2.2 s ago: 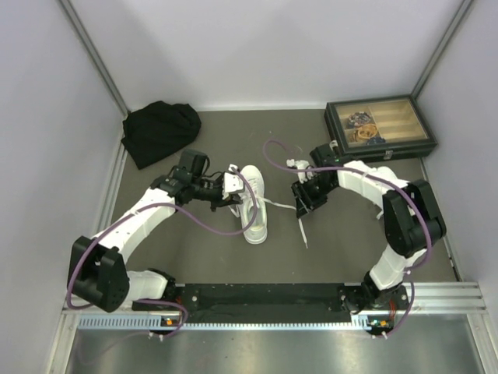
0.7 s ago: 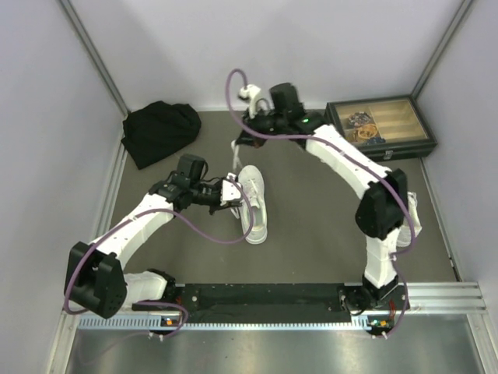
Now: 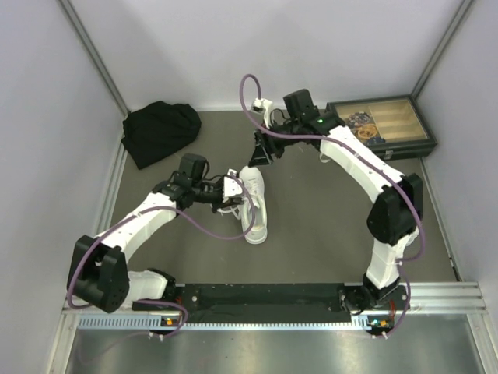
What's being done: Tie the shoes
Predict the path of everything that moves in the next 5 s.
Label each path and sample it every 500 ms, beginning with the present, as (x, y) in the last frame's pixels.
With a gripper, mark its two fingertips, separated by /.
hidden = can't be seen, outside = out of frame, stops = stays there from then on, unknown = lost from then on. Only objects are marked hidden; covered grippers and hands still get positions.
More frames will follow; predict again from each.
white shoelace: (240, 200) (238, 202) (237, 202) (237, 202) (237, 202) (237, 202) (237, 201) (247, 203) (257, 208) stops
robot's left gripper: (243, 202)/(243, 202) (243, 198)/(243, 198) (245, 195)/(245, 195) (245, 192)/(246, 193) (212, 184)/(214, 198) (217, 200)/(214, 213) (213, 211)/(213, 211) (243, 215)/(243, 215) (296, 221)/(296, 221) (238, 173)/(243, 185) (227, 192)/(232, 198)
robot's right gripper: (248, 166)/(253, 159) (249, 191)/(254, 185) (245, 198)/(249, 194) (245, 190)/(245, 190) (246, 190)/(246, 190) (246, 190)/(246, 190) (247, 189)/(247, 189) (248, 186)/(248, 186) (247, 185)/(247, 185) (244, 186)/(244, 186) (238, 189)/(238, 189)

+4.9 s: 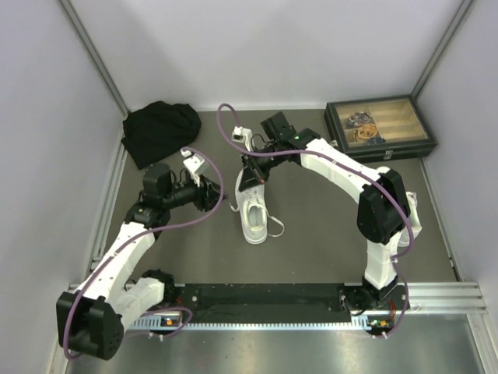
robot's left gripper: (222, 188)/(228, 195) (233, 189)/(237, 195) (240, 189)/(242, 193) (243, 186)/(243, 186) (239, 188)/(239, 188) (223, 181)/(225, 183) (214, 184)/(221, 189) (219, 190)/(226, 196) (226, 191)/(232, 196) (235, 189)/(239, 196) (241, 194)/(241, 195)
robot's right gripper: (239, 190)/(239, 190) (238, 189)/(238, 189) (240, 190)/(240, 190) (242, 187)/(242, 187) (241, 187)/(241, 187) (232, 195)/(232, 195) (231, 205)/(233, 201) (250, 195)/(253, 189) (253, 196)/(255, 191) stops

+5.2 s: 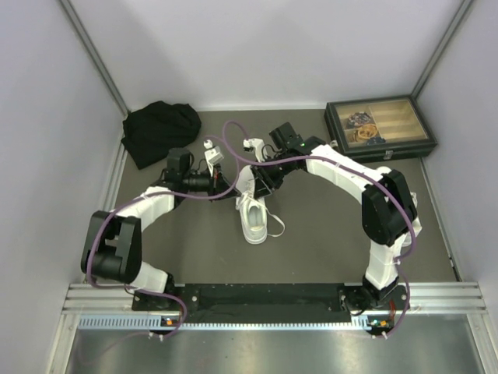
robot's left gripper: (241, 193)/(241, 193) (238, 188)/(240, 194) (240, 191)/(241, 196) (244, 197)/(244, 197) (241, 197)/(241, 197) (231, 197)/(233, 205) (218, 182)/(224, 191) (214, 178)/(221, 186) (214, 180)/(220, 188) (226, 186)/(234, 201) (247, 183)/(255, 202)
robot's right gripper: (255, 197)/(257, 194) (255, 196)/(257, 193) (255, 196)/(257, 193) (255, 196)/(257, 193) (255, 196)/(257, 193) (263, 195)/(267, 191) (279, 216)/(283, 209) (269, 218)/(270, 213) (269, 209)/(269, 209) (270, 205)/(270, 205) (266, 201)/(266, 201)

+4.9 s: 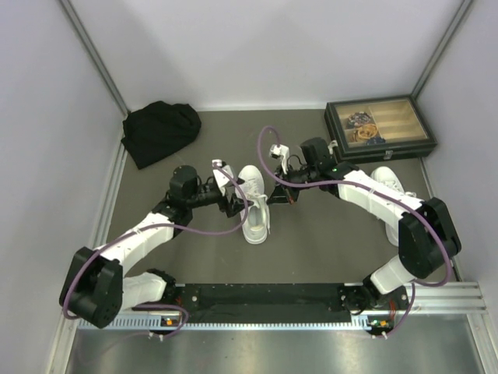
robot's left gripper: (245, 183)/(253, 202) (257, 192)/(261, 205) (258, 193)/(263, 206) (260, 198)/(261, 199) (260, 199)/(260, 199) (260, 198)/(260, 198) (260, 201)/(260, 201) (259, 199)/(261, 204) (242, 189)/(246, 200) (247, 192)/(250, 199) (250, 194)/(250, 194)
robot's right gripper: (267, 202)/(267, 202) (263, 198)/(263, 198) (258, 194)/(258, 194) (254, 194)/(254, 194) (256, 192)/(262, 189) (253, 195)/(259, 194) (250, 193)/(254, 193) (254, 196)/(254, 196) (250, 192)/(250, 192) stops

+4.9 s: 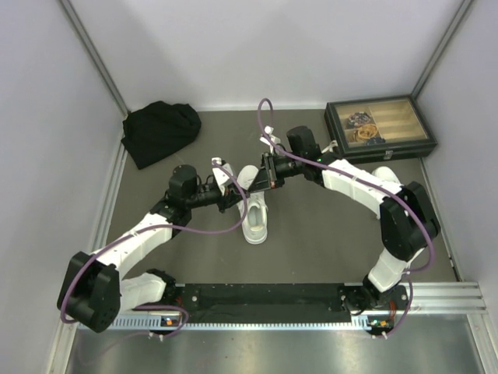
robot's left gripper: (249, 193)/(250, 194) (248, 198)/(248, 198) (247, 200)/(247, 200) stops

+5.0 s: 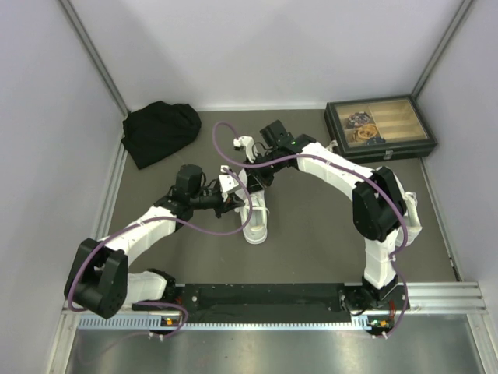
robot's left gripper: (244, 203)/(244, 203) (243, 203)/(243, 203) (245, 195)/(245, 195) (245, 198)/(245, 198) (250, 192)/(250, 192) (254, 190)/(254, 190) (254, 190)/(254, 190) (256, 192)/(256, 192) stops
robot's right gripper: (247, 193)/(247, 192) (248, 189)/(248, 189) (251, 188)/(251, 188) (250, 185)/(250, 185) (249, 187)/(249, 187) (255, 184)/(257, 182) (258, 180)/(262, 179) (256, 182)/(259, 182) (256, 185)/(258, 185) stops

